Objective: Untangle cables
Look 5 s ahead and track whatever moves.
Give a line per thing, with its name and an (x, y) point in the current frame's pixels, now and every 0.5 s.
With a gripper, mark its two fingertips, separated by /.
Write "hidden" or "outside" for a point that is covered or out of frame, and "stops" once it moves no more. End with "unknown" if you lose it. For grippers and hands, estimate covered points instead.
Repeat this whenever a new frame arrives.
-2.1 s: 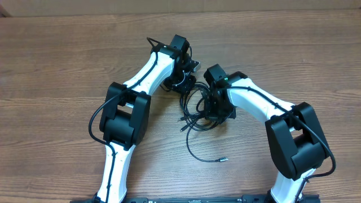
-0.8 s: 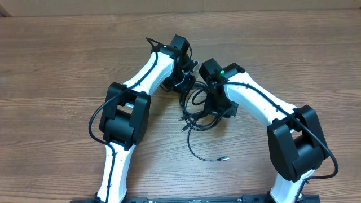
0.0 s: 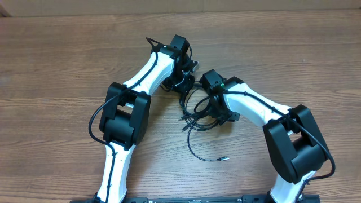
black splitter cable: (198, 114) (200, 114) (201, 114) (205, 117) (208, 119) (210, 120) (210, 120) (207, 117) (206, 115) (204, 113) (204, 113)
black USB cable: (198, 108) (200, 109) (201, 109) (204, 111) (207, 113) (209, 114) (209, 114) (206, 113) (205, 111) stops
robot's left gripper: (187, 93)/(188, 93) (184, 92)/(186, 93) (182, 91)/(188, 94) (189, 100)/(196, 103) (186, 94)/(195, 99) (183, 92)/(192, 97) (183, 92)/(194, 97) (183, 91)/(194, 97) stops
robot's right gripper: (222, 116)/(230, 117) (232, 127)/(242, 129) (217, 115)/(234, 117) (215, 104)/(233, 109) (213, 100)/(231, 107) (217, 108)/(229, 112) (217, 111)/(226, 116) (205, 112)/(210, 115) (206, 110)/(211, 113) (204, 105)/(207, 107) (204, 105)/(207, 107)

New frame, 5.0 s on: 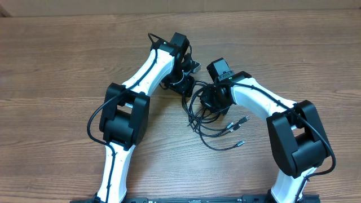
black splitter cable: (204, 113) (204, 113) (204, 113) (204, 112) (205, 112) (205, 112) (203, 109) (197, 102) (194, 100) stops
black USB cable: (203, 109) (203, 109) (203, 109) (203, 109) (203, 109) (204, 109) (202, 107) (195, 101) (193, 99) stops
robot's left gripper: (181, 90)/(191, 96) (181, 90)/(191, 94) (175, 87)/(185, 91) (173, 87)/(184, 91) (172, 89)/(184, 93) (174, 87)/(186, 92) (162, 83)/(177, 90) (134, 86)/(154, 86) (108, 94)/(126, 79) (135, 88)/(154, 79) (149, 85)/(170, 86)
robot's right gripper: (204, 105)/(207, 107) (204, 105)/(207, 107) (201, 104)/(211, 110) (195, 105)/(213, 112) (213, 104)/(232, 109) (219, 105)/(235, 109) stops

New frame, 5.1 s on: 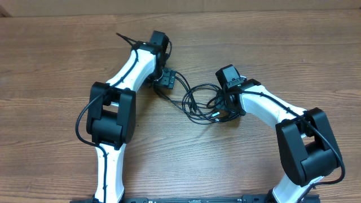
black splitter cable: (194, 100) (192, 99) (182, 96) (183, 97) (184, 96) (179, 94) (175, 92) (174, 91) (174, 91) (170, 91) (167, 91)
black USB cable: (192, 99) (190, 98) (180, 96) (182, 97) (183, 96) (179, 94) (174, 93) (174, 92) (173, 92) (171, 92) (168, 92)
robot's left gripper: (148, 84)/(169, 86) (124, 84)/(148, 84) (109, 94)/(130, 84) (118, 88)/(141, 83) (139, 85)/(162, 86) (133, 83)/(157, 84) (99, 94)/(123, 86) (99, 99)/(121, 87) (115, 88)/(139, 84) (114, 85)/(139, 83) (92, 98)/(114, 87)
robot's right gripper: (221, 104)/(236, 108) (221, 104)/(236, 108) (219, 104)/(235, 108) (211, 98)/(232, 101) (206, 91)/(227, 92) (210, 95)/(229, 94) stops

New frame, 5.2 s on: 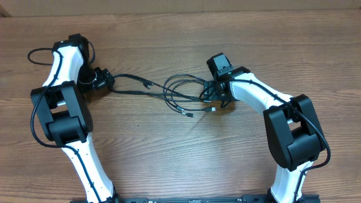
black splitter cable: (166, 91) (166, 88) (165, 85) (162, 85) (164, 84) (186, 86) (190, 89) (188, 90) stops
black USB cable: (167, 92) (167, 91) (169, 90) (171, 90) (176, 90) (192, 94) (193, 96) (190, 97) stops
robot's left gripper: (90, 102)/(111, 89) (89, 104)/(109, 90) (88, 104)/(108, 89) (92, 98)/(112, 84) (120, 87)/(141, 78) (156, 83)/(179, 82) (167, 84)/(190, 85) (167, 84)/(190, 85) (167, 84)/(190, 85) (167, 84)/(190, 85) (165, 87)/(189, 89)
robot's right gripper: (210, 95)/(231, 95) (218, 95)/(238, 98) (230, 96)/(250, 103) (235, 95)/(254, 104) (233, 93)/(253, 102) (225, 88)/(246, 95) (212, 93)/(228, 93) (211, 99)/(211, 99) (204, 99)/(212, 99) (196, 100)/(214, 98) (194, 99)/(215, 97)

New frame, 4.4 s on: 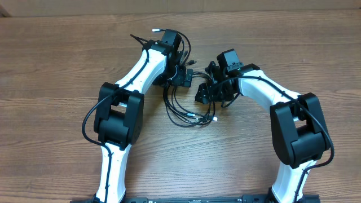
robot's left gripper: (167, 84)/(190, 85) (166, 87)/(189, 89) (154, 82)/(178, 84) (138, 81)/(162, 80) (136, 81)/(160, 79) (136, 81)/(160, 79) (139, 81)/(163, 79) stops
robot's right gripper: (198, 99)/(214, 98) (195, 99)/(215, 97) (200, 95)/(222, 95) (211, 92)/(235, 95) (223, 93)/(232, 95) (216, 92)/(232, 95) (206, 100)/(225, 99) (201, 102)/(223, 101) (206, 109)/(231, 109) (211, 107)/(237, 108) (212, 107)/(237, 108)

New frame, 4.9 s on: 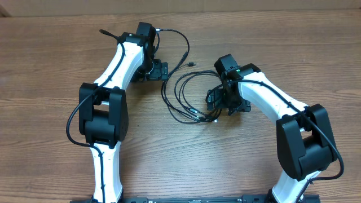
robot's left gripper: (140, 81)/(164, 79) (140, 81)/(164, 79) (140, 81)/(164, 79) (140, 81)/(164, 79) (140, 81)/(164, 79) (140, 81)/(164, 79) (140, 81)/(164, 79) (140, 81)/(164, 79) (141, 81)/(165, 79) (166, 92)/(166, 92) (184, 97)/(186, 97)
robot's right gripper: (212, 107)/(237, 108) (212, 107)/(237, 108) (212, 107)/(237, 108) (212, 107)/(237, 108) (212, 107)/(237, 108) (212, 107)/(237, 108) (212, 107)/(237, 108) (212, 107)/(237, 108) (209, 102)/(234, 104) (201, 103)/(225, 106) (198, 96)/(222, 100)

